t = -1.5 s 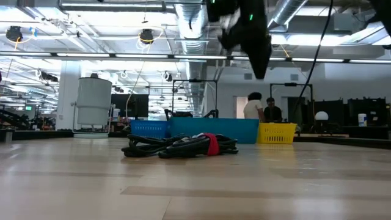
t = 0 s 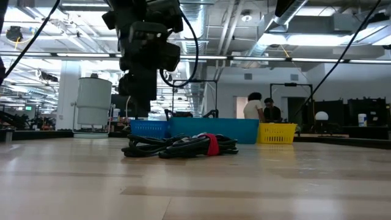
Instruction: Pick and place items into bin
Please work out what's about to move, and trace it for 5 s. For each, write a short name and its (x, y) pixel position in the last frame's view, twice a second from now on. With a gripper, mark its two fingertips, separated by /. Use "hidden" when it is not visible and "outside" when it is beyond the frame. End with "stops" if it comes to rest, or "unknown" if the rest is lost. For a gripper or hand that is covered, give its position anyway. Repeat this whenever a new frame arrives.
black coiled cable: (158, 145) (158, 145) (158, 145) (158, 145) (158, 145) (155, 145) (158, 128) (174, 78) (189, 71) (196, 79) (200, 83)
robot's left gripper: (148, 111)/(153, 101) (152, 113)/(162, 106) (152, 109)/(165, 101) (145, 142)/(158, 137) (153, 142)/(168, 134) (146, 157)/(161, 152) (152, 144)/(154, 143) (168, 80)/(170, 80) (181, 74)/(182, 75) (193, 82)/(194, 82) (197, 84)/(197, 85)

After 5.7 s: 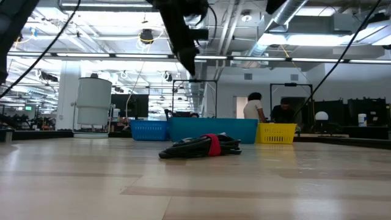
black cable with red strap: (200, 146) (200, 146) (200, 146) (201, 146) (202, 147) (208, 120) (216, 80) hidden hidden hidden hidden
robot's left gripper: (191, 73)/(193, 77) (164, 6)/(169, 3) outside outside outside outside outside outside outside outside (146, 19)/(147, 7)
robot's right gripper: (269, 13)/(271, 16) (261, 17)/(264, 21) (239, 62)/(236, 67) (226, 118)/(222, 118) (223, 130)/(216, 128) (227, 159)/(222, 156) (257, 102)/(256, 102) (232, 72)/(233, 71) (225, 94)/(228, 92) (246, 66)/(248, 62) (266, 42)/(267, 41)

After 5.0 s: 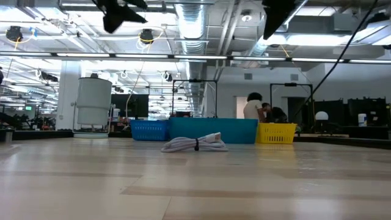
robot's left gripper: (146, 19)/(147, 7) (156, 67)/(157, 57) (154, 111)/(152, 104) (180, 111)/(180, 103) (187, 131)/(191, 125) (188, 134)/(191, 129) (190, 133)/(193, 129) (188, 133)/(191, 130) (189, 153)/(193, 151) (197, 145)/(199, 145) (208, 97)/(208, 97)
robot's right gripper: (266, 42)/(267, 41) (278, 41)/(279, 40) (280, 42)/(280, 40) (280, 42)/(280, 40) (285, 43)/(284, 42) stops

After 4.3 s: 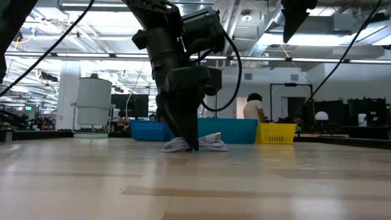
robot's left gripper: (190, 154)/(195, 153) (207, 114)/(208, 114) (200, 87)/(201, 87) (194, 94)/(196, 96) (185, 68)/(191, 70) outside (113, 1)/outside (93, 23)/(92, 12) (100, 46)/(98, 34) (103, 56)/(102, 44) (103, 60)/(103, 48)
robot's right gripper: (286, 44)/(286, 43) (286, 44)/(286, 43) (287, 44)/(287, 43) (287, 44)/(287, 43) (284, 43)/(284, 42) (250, 15)/(251, 20) outside outside outside outside (332, 8)/(321, 23)

